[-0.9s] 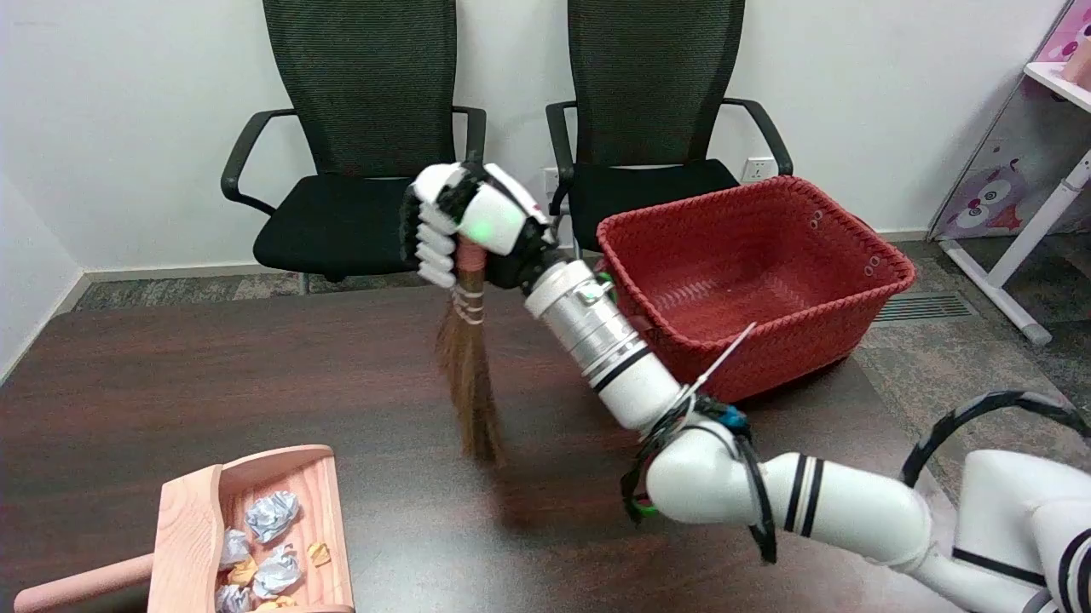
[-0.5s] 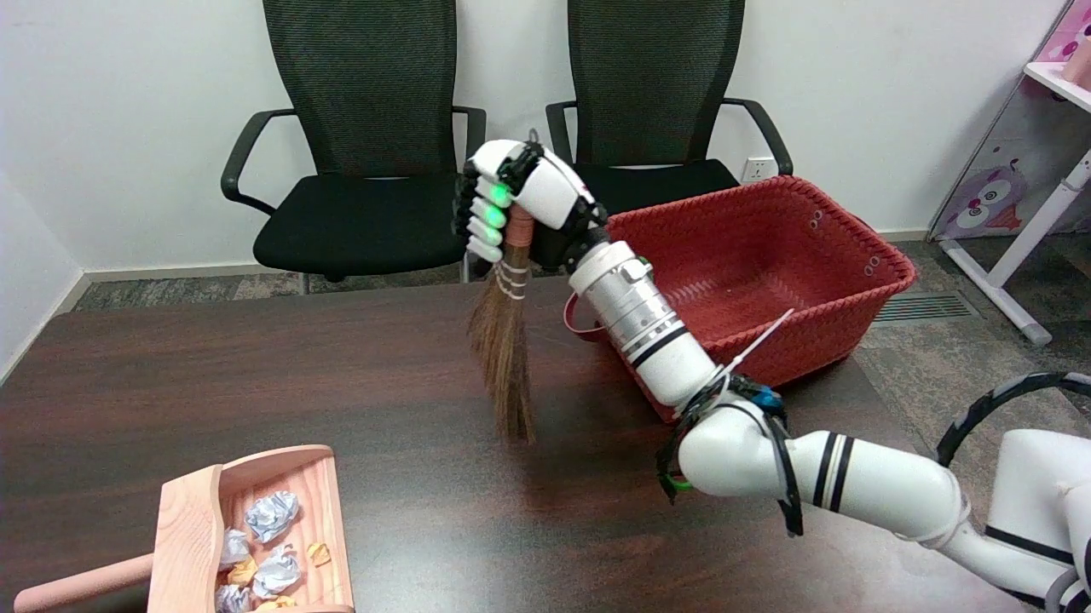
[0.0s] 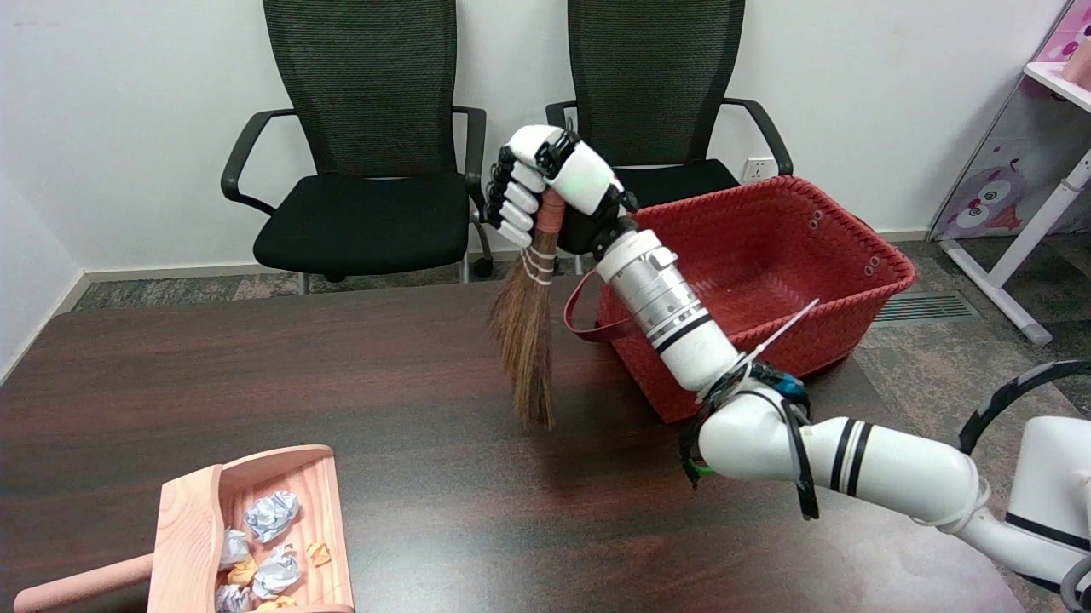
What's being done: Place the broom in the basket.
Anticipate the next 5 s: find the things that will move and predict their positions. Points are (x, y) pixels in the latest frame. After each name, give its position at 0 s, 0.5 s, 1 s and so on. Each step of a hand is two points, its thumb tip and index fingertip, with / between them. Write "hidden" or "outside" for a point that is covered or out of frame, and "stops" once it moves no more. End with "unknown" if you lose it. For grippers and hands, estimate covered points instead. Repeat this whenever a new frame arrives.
brown straw hand broom: (530, 306) (574, 210) (644, 155) (686, 164) (691, 215) (680, 261) (672, 285) (667, 299) (661, 311) stops
white five-fingered robot hand: (515, 143)/(542, 186) (572, 24)/(600, 65) (651, 0)/(669, 8) (685, 0)/(707, 16) (668, 59)/(707, 104) (649, 127)/(690, 167) (631, 164)/(670, 200) (623, 191)/(637, 215) (611, 202)/(574, 217) (614, 181)/(551, 173) (634, 122)/(575, 92)

